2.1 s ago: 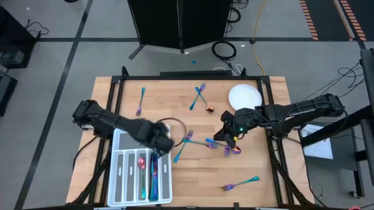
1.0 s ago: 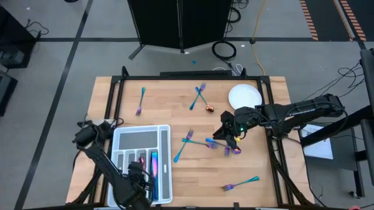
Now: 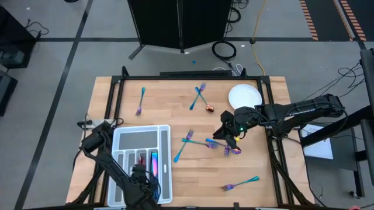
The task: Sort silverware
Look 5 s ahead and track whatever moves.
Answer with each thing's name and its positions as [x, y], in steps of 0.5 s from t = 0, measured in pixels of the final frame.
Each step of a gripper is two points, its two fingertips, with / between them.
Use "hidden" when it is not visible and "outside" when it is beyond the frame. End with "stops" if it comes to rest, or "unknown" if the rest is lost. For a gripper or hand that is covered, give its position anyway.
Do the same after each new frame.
robot's left gripper: [139, 177]/[139, 177] [139, 179]/[142, 179] [136, 175]/[143, 177] [157, 151]/[162, 156] [173, 112]/[177, 118] [187, 95]/[189, 101] [201, 85]/[200, 91] [207, 92]/[205, 97] [206, 91]/[205, 97] [195, 81]/[195, 87] [187, 94]/[187, 99]
robot's right gripper: [213, 138]/[213, 136] [213, 138]/[213, 136] [213, 138]/[213, 136] [212, 135]/[212, 133] [219, 138]/[220, 136] [220, 133]/[221, 131] [223, 122]/[224, 121] [222, 123]/[224, 122] [228, 128]/[229, 127] [223, 139]/[224, 137] [220, 146]/[221, 144]

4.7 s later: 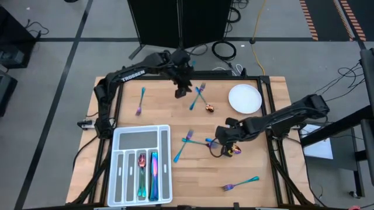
iridescent spoon: [224, 145] [224, 145] [224, 145] [224, 145] [225, 144] [226, 142] [222, 131] [219, 129] [216, 129] [214, 129] [212, 128]
robot's left gripper: [192, 86]/[191, 91] [185, 97]/[185, 102] [182, 102]/[181, 107] [183, 108]/[182, 113] [184, 108]/[184, 113] [202, 108]/[201, 115] [212, 118]/[209, 125] [214, 120]/[211, 125] [212, 119]/[209, 125] [211, 120]/[209, 124] [210, 122]/[210, 122]
robot's right gripper: [220, 141]/[221, 139] [221, 148]/[222, 146] [223, 146]/[224, 144] [223, 146]/[224, 144] [224, 144]/[224, 144] [225, 144]/[225, 144] [218, 130]/[218, 130] [215, 130]/[215, 130] [211, 129]/[211, 129] stops

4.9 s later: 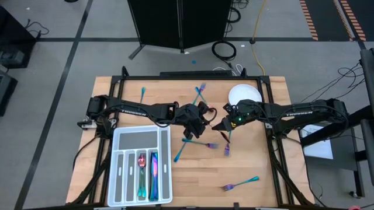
iridescent spoon: [214, 128] [200, 126] [177, 127] [153, 139] [144, 157] [141, 167] [141, 172] stops
robot's left gripper: [210, 122]/[210, 122] [205, 124]/[205, 124] [167, 130]/[168, 130] [149, 145]/[149, 145] [141, 167]/[141, 167] [140, 179]/[140, 179] [132, 173]/[132, 173] [137, 183]/[137, 183] [135, 182]/[141, 185] [141, 158]/[145, 164] [171, 141]/[173, 148]
robot's right gripper: [211, 128]/[212, 128] [215, 116]/[216, 115] [222, 114]/[223, 112] [224, 119]/[225, 116] [221, 122]/[221, 120] [212, 133]/[213, 132] [208, 141]/[209, 140] [208, 141]/[209, 139] [209, 142]/[209, 140] [210, 147]/[210, 145] [211, 149]/[212, 146]

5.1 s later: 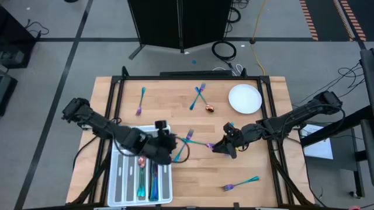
robot's left gripper: [177, 135]/[178, 142] [187, 114]/[188, 120] [206, 89]/[207, 94] [206, 97]/[204, 102] [203, 96]/[201, 102] [203, 97]/[201, 102] [206, 93]/[204, 99] [202, 63]/[203, 69] [187, 51]/[187, 55] [187, 52]/[186, 57] [187, 54]/[186, 58]
robot's right gripper: [212, 151]/[212, 148] [216, 152]/[215, 149] [217, 130]/[217, 128] [221, 120]/[222, 118] [222, 119]/[222, 118] [222, 119]/[222, 118] [222, 116]/[222, 115] [216, 104]/[218, 103] [202, 101]/[205, 100] [198, 102]/[201, 101] [201, 106]/[203, 106]

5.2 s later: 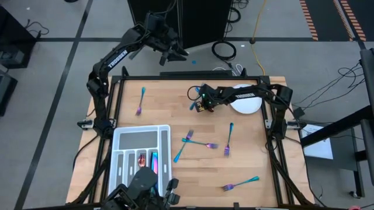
iridescent spoon with copper bowl: [205, 100] [205, 101] [206, 103] [210, 107] [216, 112] [213, 111] [207, 115] [205, 117] [205, 118] [205, 118] [205, 113]
robot's left gripper: [188, 55]/[186, 60] [188, 58]/[186, 62] [189, 59]/[186, 63] [188, 59]/[186, 63] [187, 63]/[184, 67] [189, 90]/[188, 90] [196, 118]/[197, 118] [199, 122]/[201, 123] [203, 125]/[203, 125] [203, 125]/[203, 125] [205, 116]/[205, 116]
robot's right gripper: [205, 107]/[205, 107] [203, 101]/[204, 101] [203, 105]/[208, 102] [211, 107]/[211, 107] [222, 116]/[222, 116] [214, 109]/[214, 109] [206, 115]/[206, 115] [206, 117]/[206, 117] [207, 118]/[207, 118] [206, 118]/[206, 118] [208, 114]/[207, 110]

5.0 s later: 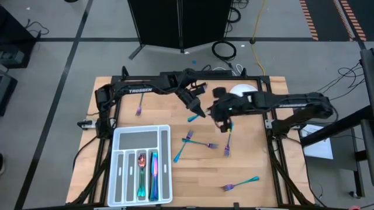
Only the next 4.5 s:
iridescent spoon with copper bowl: [205, 113] [202, 89] [167, 114] [149, 138] [144, 160] [143, 166] [142, 172] [144, 174] [146, 175] [149, 177]
robot's left gripper: [205, 116]/[205, 116] [202, 94]/[202, 94] [167, 121]/[167, 121] [151, 143]/[151, 143] [147, 165]/[147, 165] [144, 174]/[144, 174] [143, 179]/[143, 179] [144, 178]/[146, 178] [142, 177]/[148, 178] [148, 176]/[154, 179]
robot's right gripper: [208, 114]/[207, 110] [227, 102]/[229, 98] [234, 110]/[235, 106] [222, 114]/[222, 110] [206, 127]/[208, 123] [206, 135]/[207, 131] [207, 138]/[208, 134] [207, 138]/[208, 134] [208, 139]/[208, 135] [208, 141]/[209, 137]

